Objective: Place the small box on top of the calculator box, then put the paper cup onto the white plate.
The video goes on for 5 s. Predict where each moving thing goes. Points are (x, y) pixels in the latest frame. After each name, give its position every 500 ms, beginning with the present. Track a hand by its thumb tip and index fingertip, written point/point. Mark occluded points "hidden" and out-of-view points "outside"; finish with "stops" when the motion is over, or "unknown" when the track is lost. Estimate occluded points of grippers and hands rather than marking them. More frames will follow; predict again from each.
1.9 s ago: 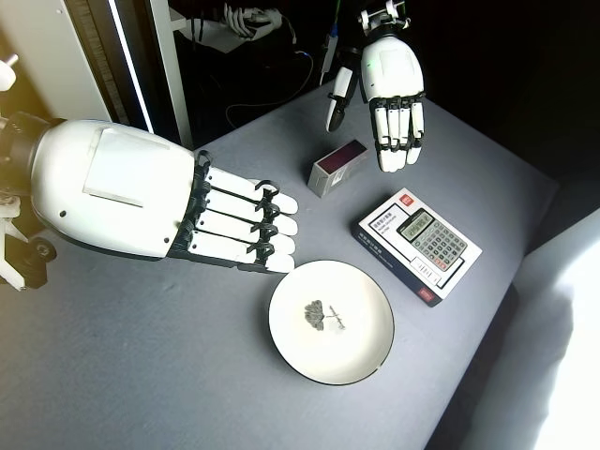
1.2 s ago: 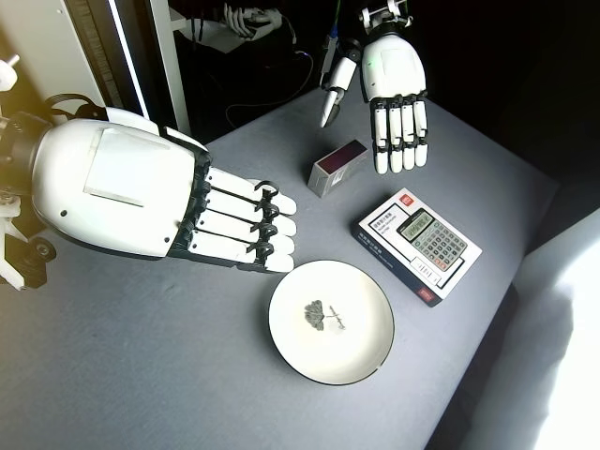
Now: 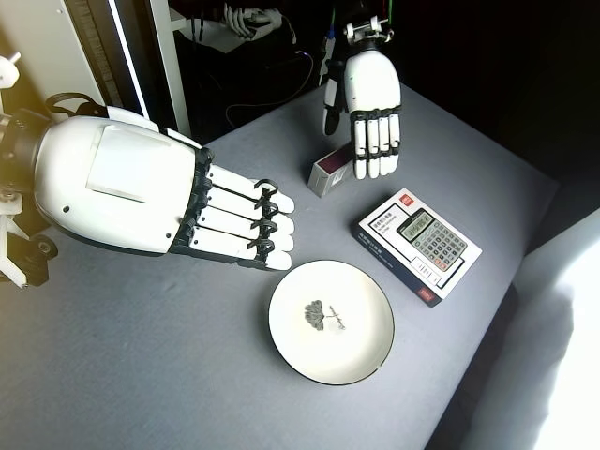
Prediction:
small box with dark red side: (337, 168) (337, 168) (337, 167) (334, 164) (337, 164) (365, 171) (382, 187) (389, 205) (399, 216) stops
left robot hand: (219, 169)/(292, 204) (219, 170)/(290, 204) (219, 170)/(290, 203) (219, 168)/(289, 204) (219, 167)/(289, 205) (219, 168)/(288, 205) (219, 167)/(288, 205) (219, 166)/(289, 203) (219, 168)/(287, 206) (219, 168)/(288, 205) (234, 157)/(304, 188)
right robot hand: (328, 133)/(360, 177) (321, 140)/(351, 184) (322, 148)/(348, 190) (329, 148)/(345, 180) (338, 149)/(349, 177) (367, 155)/(378, 184) (387, 169)/(397, 198) (395, 188)/(404, 218) (399, 200)/(417, 232) (388, 205)/(426, 246) (373, 204)/(431, 253)

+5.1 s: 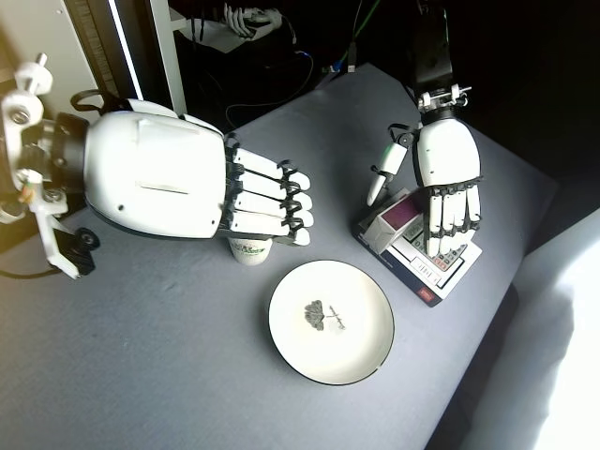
white paper cup with lid: (250, 225) (250, 225) (250, 225) (250, 225) (250, 225) (250, 225) (250, 225) (250, 225) (246, 225) (255, 225) (307, 238)
left robot hand: (238, 154)/(307, 184) (240, 163)/(314, 173) (241, 172)/(318, 165) (238, 178)/(313, 172) (235, 183)/(307, 179) (233, 189)/(305, 184) (233, 190)/(307, 187) (228, 194)/(293, 189) (220, 198)/(273, 192) (228, 196)/(284, 189) (277, 207)/(338, 201)
right robot hand: (370, 203)/(432, 254) (366, 183)/(431, 235) (359, 161)/(425, 215) (340, 137)/(396, 190) (322, 113)/(367, 166) (305, 96)/(342, 149) (299, 94)/(332, 148) (298, 93)/(330, 148) (300, 95)/(332, 149) stops

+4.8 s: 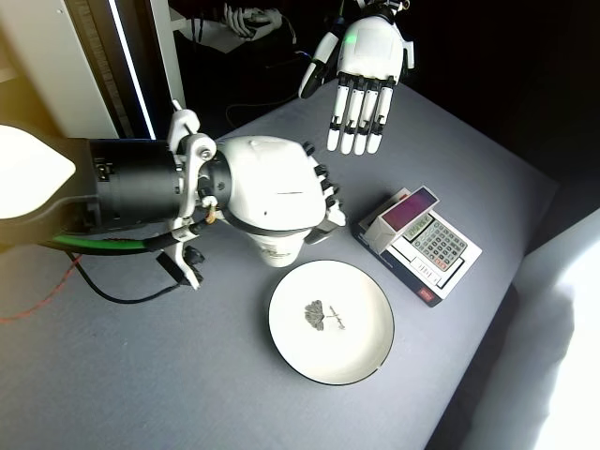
white paper cup with lid: (278, 221) (349, 263) (336, 279) (336, 282) (336, 286) (335, 289) (335, 289) hidden hidden (335, 289) (335, 289)
left robot hand: (249, 188)/(308, 181) (320, 235)/(383, 231) (310, 260)/(370, 251) (310, 262)/(371, 253) (310, 265)/(373, 256) (309, 268)/(378, 259) (305, 268)/(390, 255) (301, 267)/(401, 257) (301, 252)/(416, 250) (312, 200)/(427, 189) (294, 180)/(376, 169)

